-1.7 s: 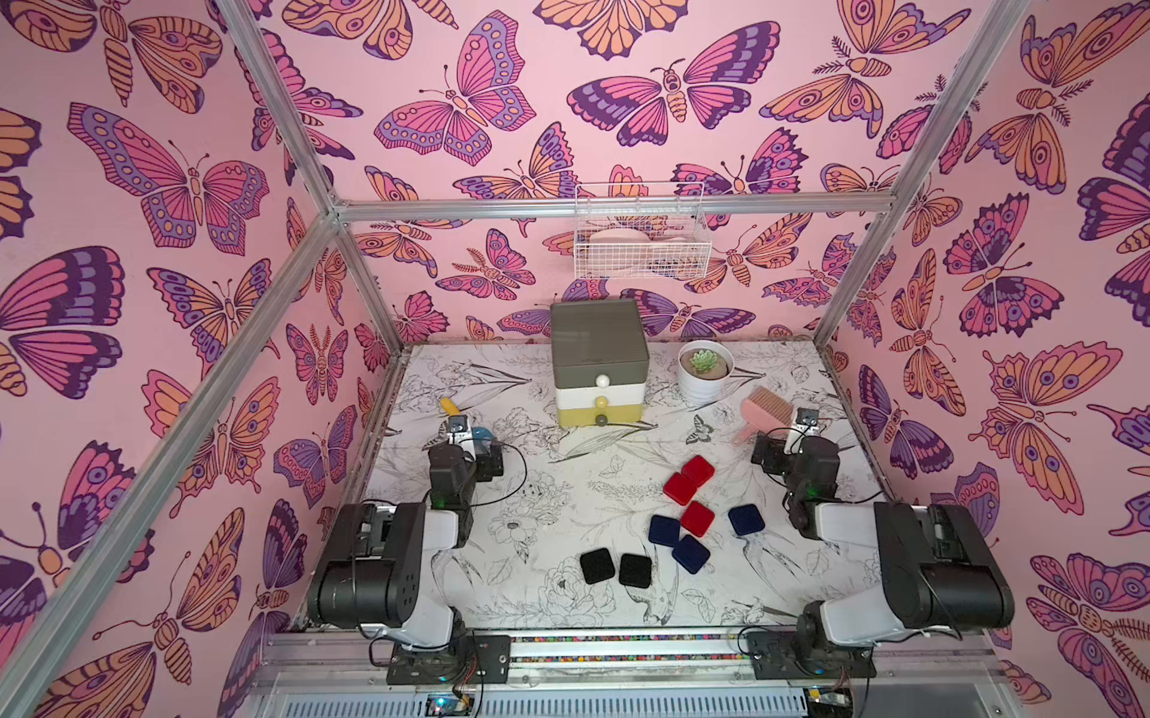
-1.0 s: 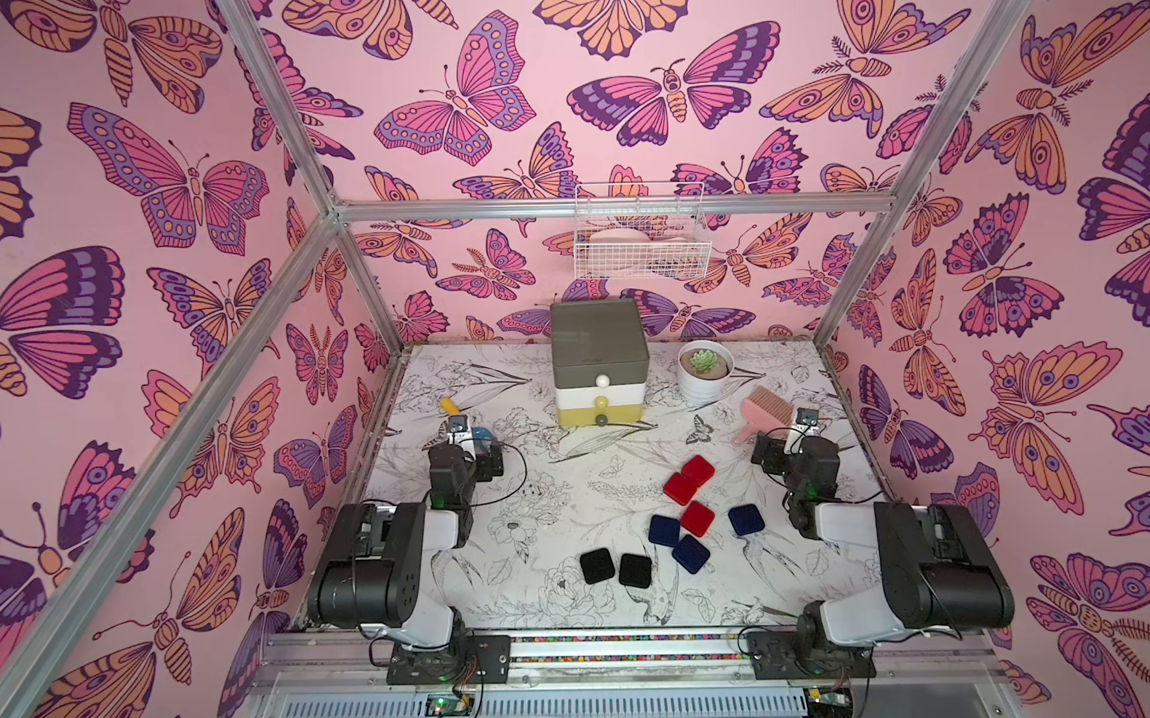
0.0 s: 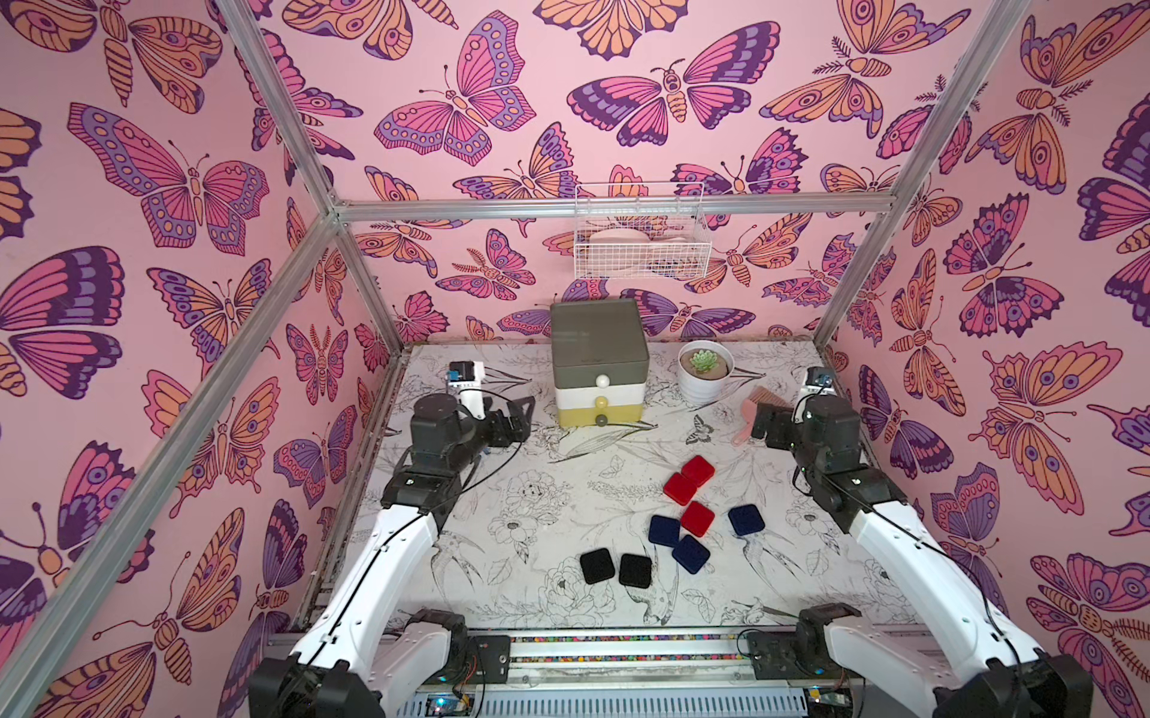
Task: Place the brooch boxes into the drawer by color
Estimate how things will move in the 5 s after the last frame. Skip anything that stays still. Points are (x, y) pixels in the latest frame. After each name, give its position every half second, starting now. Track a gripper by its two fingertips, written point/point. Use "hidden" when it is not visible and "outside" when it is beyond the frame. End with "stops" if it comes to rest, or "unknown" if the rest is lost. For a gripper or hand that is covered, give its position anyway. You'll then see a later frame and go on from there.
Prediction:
olive drawer with white knob: (600, 372) (600, 372) (600, 372) (600, 372) (600, 372) (600, 372) (600, 372) (601, 374) (603, 383) (606, 394) (607, 399)
robot's left gripper: (493, 399)/(533, 400) (575, 427)/(615, 424) (585, 404)/(625, 398) (592, 388)/(626, 384) (591, 387)/(620, 383) (592, 384)/(617, 380) (597, 387)/(612, 385) (600, 388)/(612, 386) (604, 407)/(616, 405) (606, 431)/(619, 429) (611, 438)/(624, 437)
robot's right gripper: (760, 405)/(811, 412) (747, 433)/(797, 442) (743, 437)/(792, 446) (744, 436)/(792, 446) (742, 438)/(790, 447) (740, 440)/(788, 449) (740, 440)/(787, 449) (740, 440)/(786, 449) (740, 440)/(785, 449) (739, 442)/(785, 451) (738, 460)/(783, 469)

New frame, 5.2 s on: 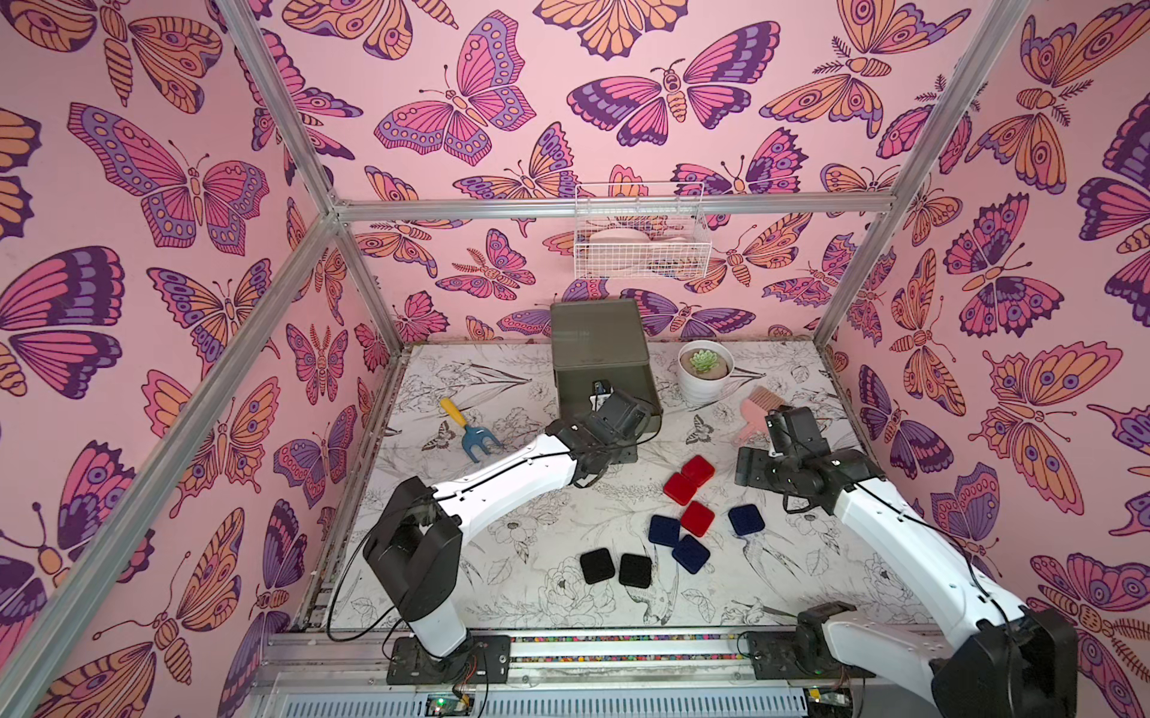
navy blue brooch box: (746, 521) (746, 521) (746, 521) (746, 521) (744, 519) (742, 501) hidden hidden (595, 404) (586, 406) (584, 408)
robot's left gripper: (612, 442)/(625, 441) (610, 451)/(633, 450) (605, 452)/(645, 451) (598, 434)/(644, 435) (554, 424)/(599, 419) (536, 423)/(580, 415) (503, 419)/(546, 405) (497, 427)/(538, 412) (499, 434)/(539, 419) stops
robot's right gripper: (738, 468)/(783, 477) (739, 505)/(784, 515) (733, 515)/(777, 524) (728, 519)/(768, 527) (729, 520)/(761, 526) (728, 502)/(760, 508) (674, 422)/(707, 419) (611, 412)/(641, 404) (584, 406)/(613, 398) (573, 409)/(601, 403) (569, 411)/(603, 404)

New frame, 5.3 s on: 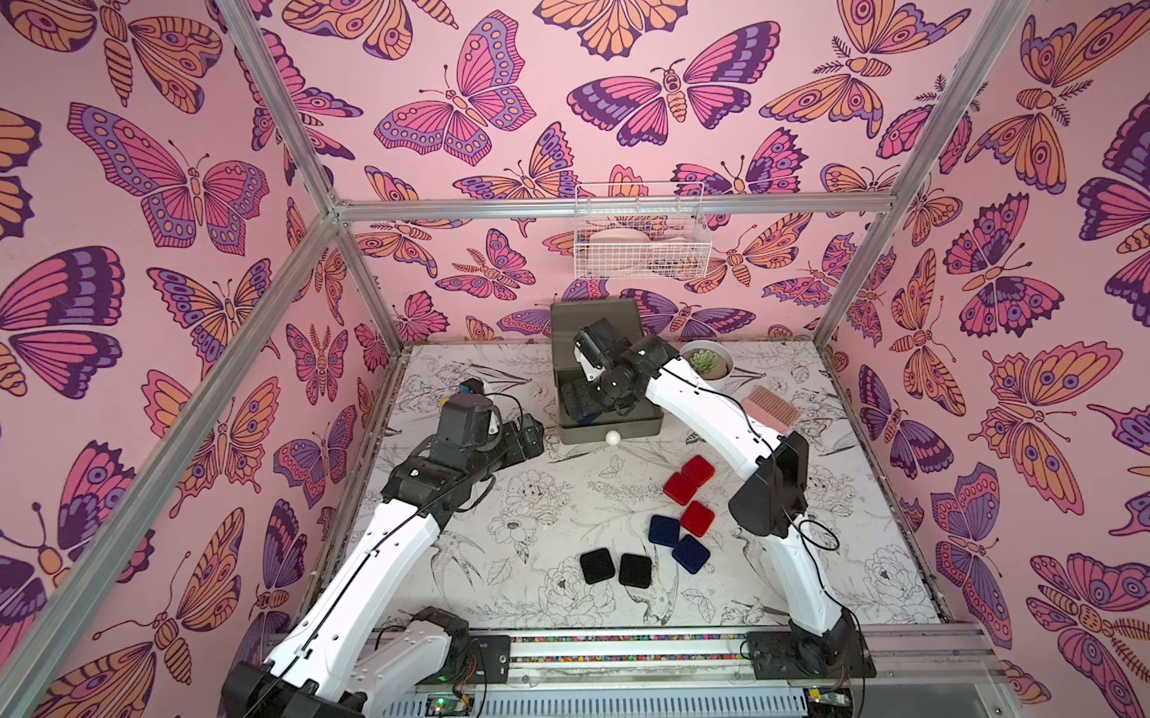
navy blue brooch box: (690, 555) (690, 555) (690, 555) (690, 555) (690, 555) hidden hidden hidden hidden (630, 403) (625, 405)
robot's left gripper: (501, 442)/(542, 427) (501, 439)/(542, 424) (514, 434)/(557, 425) (547, 435)/(590, 434) (552, 438)/(595, 435) (550, 434)/(593, 432) (549, 434)/(592, 431) (545, 432)/(589, 430) (525, 425)/(569, 418) (517, 429)/(561, 421) (518, 431)/(562, 423)
robot's right gripper: (566, 411)/(605, 402) (605, 390)/(649, 382) (687, 495)/(732, 488) (683, 543)/(726, 537) (671, 555)/(713, 549) (671, 558)/(705, 553) (679, 559)/(710, 554) (673, 475)/(707, 469) (616, 411)/(649, 402) (612, 403)/(643, 397) (608, 409)/(639, 402)

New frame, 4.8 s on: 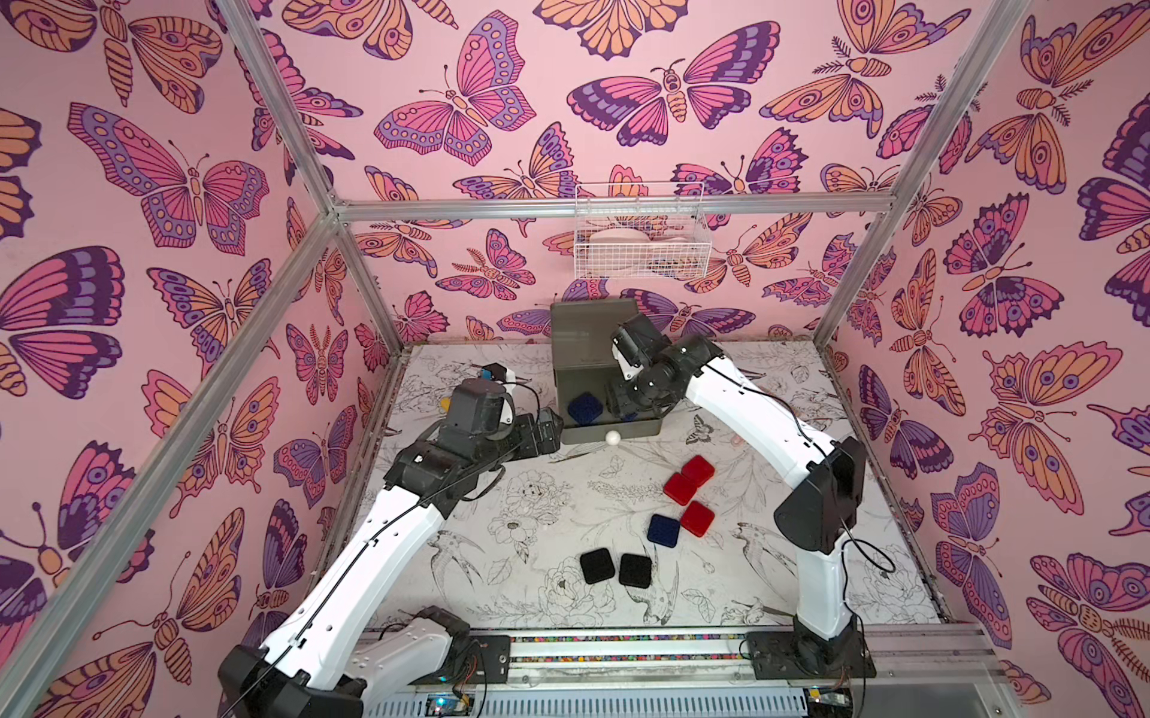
robot's right gripper: (609, 408)/(639, 401) (606, 410)/(641, 402) (604, 405)/(643, 396) (627, 429)/(667, 416) (661, 512)/(698, 497) (640, 539)/(676, 527) (645, 538)/(684, 531) (643, 535)/(682, 529) (646, 538)/(679, 531) (650, 529)/(681, 523) (669, 491)/(702, 486)

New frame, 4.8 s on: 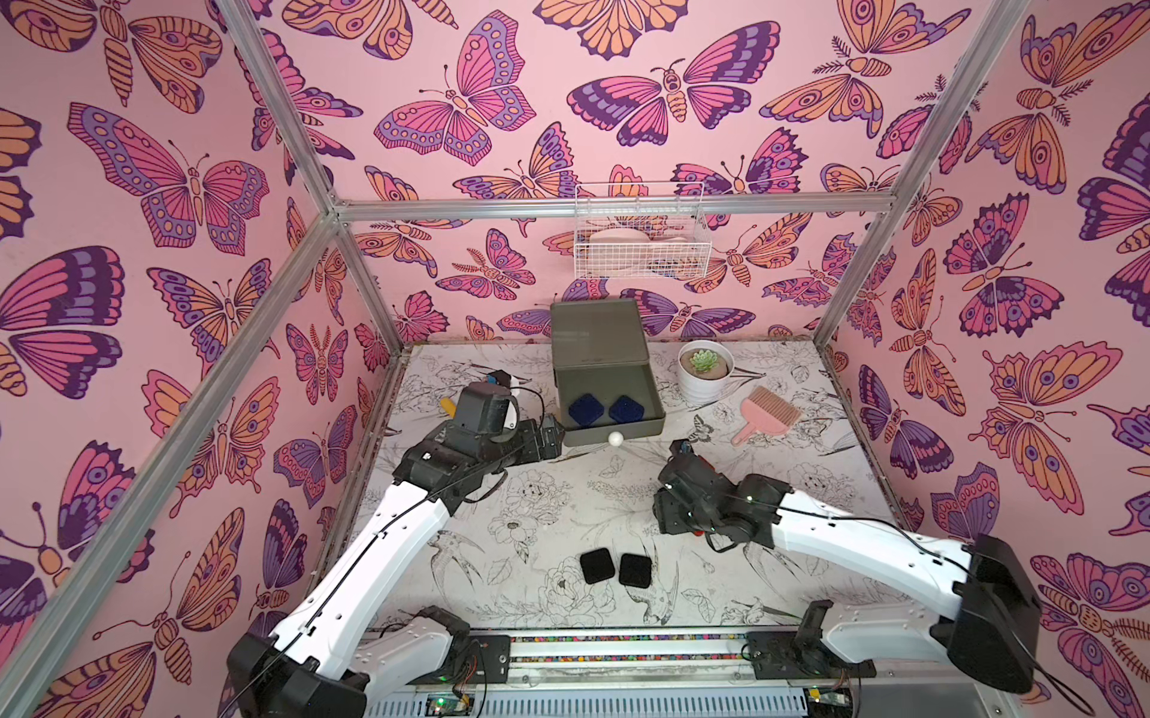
navy blue brooch box: hidden hidden (632, 380) (615, 383) (610, 384) stops
robot's right gripper: (656, 510)/(688, 505) (660, 431)/(695, 425) (607, 387)/(639, 380) (604, 393)/(634, 387) (596, 394)/(625, 387) (594, 388)/(623, 381) (589, 392)/(625, 383) (600, 391)/(633, 384) (619, 397)/(624, 396) (609, 394)/(614, 393) (604, 401)/(628, 396)

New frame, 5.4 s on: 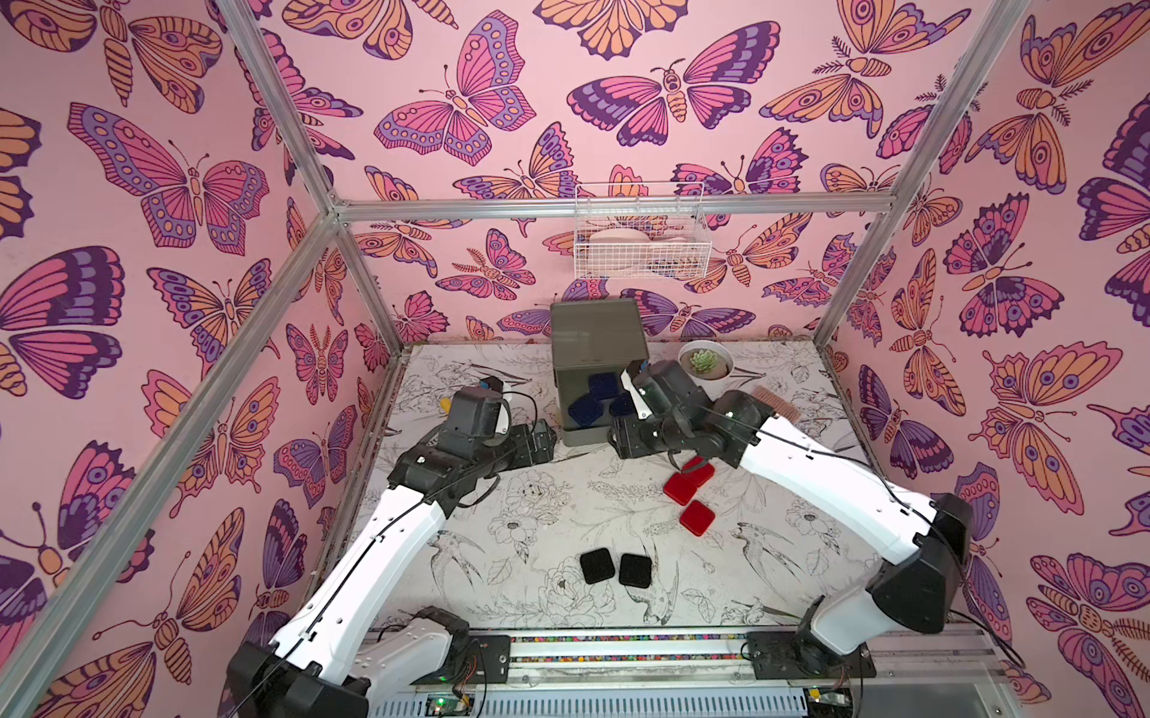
olive drawer with white knob: (611, 404) (611, 404) (609, 401) (606, 393) (601, 379) stops
navy blue brooch box: (586, 409) (586, 409) (584, 405) (581, 394) (579, 377) hidden hidden hidden hidden hidden hidden
robot's right gripper: (609, 438)/(637, 433) (603, 448)/(632, 445) (603, 443)/(616, 441) (595, 423)/(609, 422) (596, 399)/(610, 398) (590, 390)/(613, 389) (606, 402)/(620, 402) (627, 392)/(628, 392) (623, 380)/(624, 380) (613, 402)/(630, 406) (598, 403)/(608, 415)

